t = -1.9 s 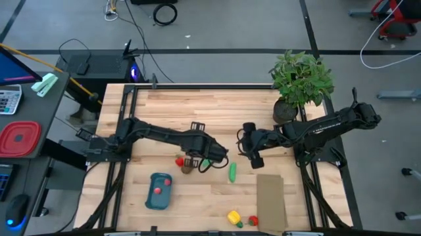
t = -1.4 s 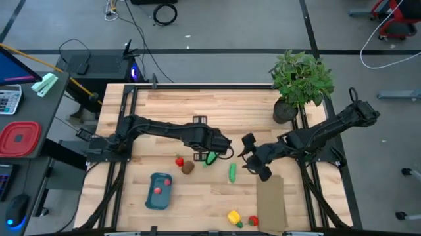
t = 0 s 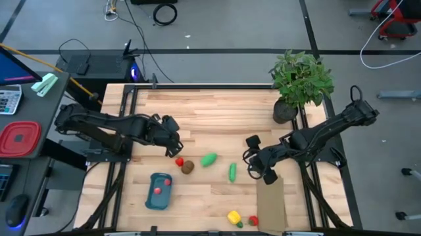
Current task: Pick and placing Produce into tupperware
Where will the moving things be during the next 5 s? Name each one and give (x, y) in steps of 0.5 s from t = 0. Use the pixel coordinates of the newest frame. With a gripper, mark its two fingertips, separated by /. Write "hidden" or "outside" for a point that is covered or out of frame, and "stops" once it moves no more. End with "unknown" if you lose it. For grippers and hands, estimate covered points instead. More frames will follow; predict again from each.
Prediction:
green toy cucumber: (232, 172) (232, 172) (232, 172) (232, 172) (232, 172) (231, 172) (230, 172) (219, 173) (192, 172) (174, 182) (167, 188)
robot's left gripper: (173, 132)/(176, 137) (183, 128)/(187, 132) (183, 126)/(186, 131) (183, 126)/(186, 131) (183, 126)/(186, 131) (183, 127)/(186, 131) (185, 126)/(187, 130) (180, 122)/(183, 125) (168, 106)/(170, 110) (163, 100)/(165, 103) (163, 100)/(165, 103)
robot's right gripper: (248, 170)/(243, 160) (240, 174)/(234, 167) (237, 175)/(230, 169) (237, 176)/(230, 171) (235, 174)/(227, 171) (234, 174)/(226, 170) (232, 176)/(228, 173) (221, 178)/(217, 174) (191, 175)/(188, 169) (174, 186)/(171, 179) (167, 190)/(164, 184)

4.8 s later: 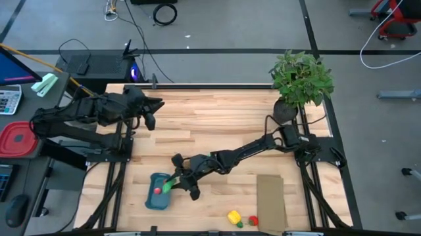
green toy cucumber: (168, 186) (164, 191) (164, 194) stops
robot's left gripper: (163, 100)/(165, 103) (163, 100)/(165, 102) (164, 100)/(165, 102) (164, 100)/(165, 102) (164, 100)/(165, 102) (165, 104)/(168, 108) (182, 140)/(184, 144) (195, 162)/(195, 167) (192, 167)/(193, 173) (185, 165)/(189, 170) (185, 163)/(190, 168)
robot's right gripper: (169, 188)/(166, 182) (164, 194)/(161, 189) (162, 201)/(159, 195) (166, 200)/(161, 194) (167, 201)/(160, 193) (171, 194)/(164, 184) (216, 175)/(212, 167) (241, 145)/(240, 136) (253, 131)/(255, 122) (251, 136)/(254, 128) (250, 139)/(252, 131)

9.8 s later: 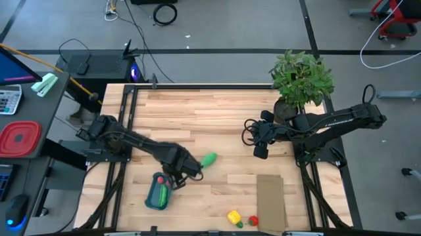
robot's left gripper: (169, 167)/(173, 177) (158, 182)/(163, 193) (158, 186)/(165, 195) (152, 188)/(160, 197) (154, 194)/(162, 201) (156, 191)/(165, 201) (152, 181)/(160, 192) (177, 164)/(185, 175) (172, 159)/(182, 166) (173, 158)/(182, 164) (175, 158)/(184, 164)

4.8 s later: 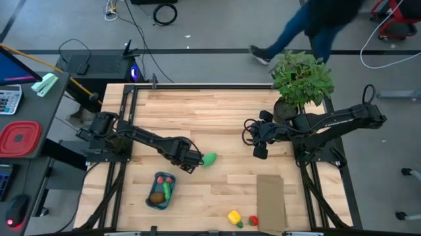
robot's left gripper: (175, 158)/(184, 164) (175, 158)/(184, 164) (175, 158)/(184, 164) (176, 158)/(184, 164) (178, 160)/(183, 165) (177, 162)/(183, 169) (162, 182)/(168, 189) (159, 185)/(166, 192) (160, 176)/(166, 185) (177, 146)/(184, 154) (186, 133)/(191, 143)
robot's right gripper: (246, 140)/(248, 131) (246, 140)/(248, 131) (246, 141)/(248, 132) (246, 141)/(248, 132) (246, 141)/(248, 132) (246, 141)/(248, 132) (246, 141)/(248, 132) (246, 141)/(248, 133) (243, 144)/(244, 135) (231, 151)/(229, 140) (220, 163)/(215, 152)

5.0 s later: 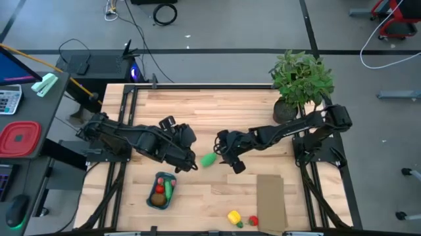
green oval fruit: (209, 159) (209, 159) (209, 159) hidden (216, 155) (215, 155) (215, 154) (216, 155) (216, 155) hidden (217, 157)
robot's left gripper: (186, 133)/(191, 143) (188, 123)/(194, 131) (187, 111)/(193, 118) (187, 111)/(193, 117) (187, 114)/(193, 121) (188, 117)/(193, 124) stops
robot's right gripper: (220, 163)/(215, 152) (214, 166)/(209, 156) (212, 168)/(206, 159) (207, 163)/(201, 152) (205, 159)/(201, 147) (210, 159)/(209, 146) (210, 153)/(214, 141) (214, 153)/(213, 140) (225, 167)/(217, 158) (222, 161)/(212, 156) (224, 155)/(214, 152)

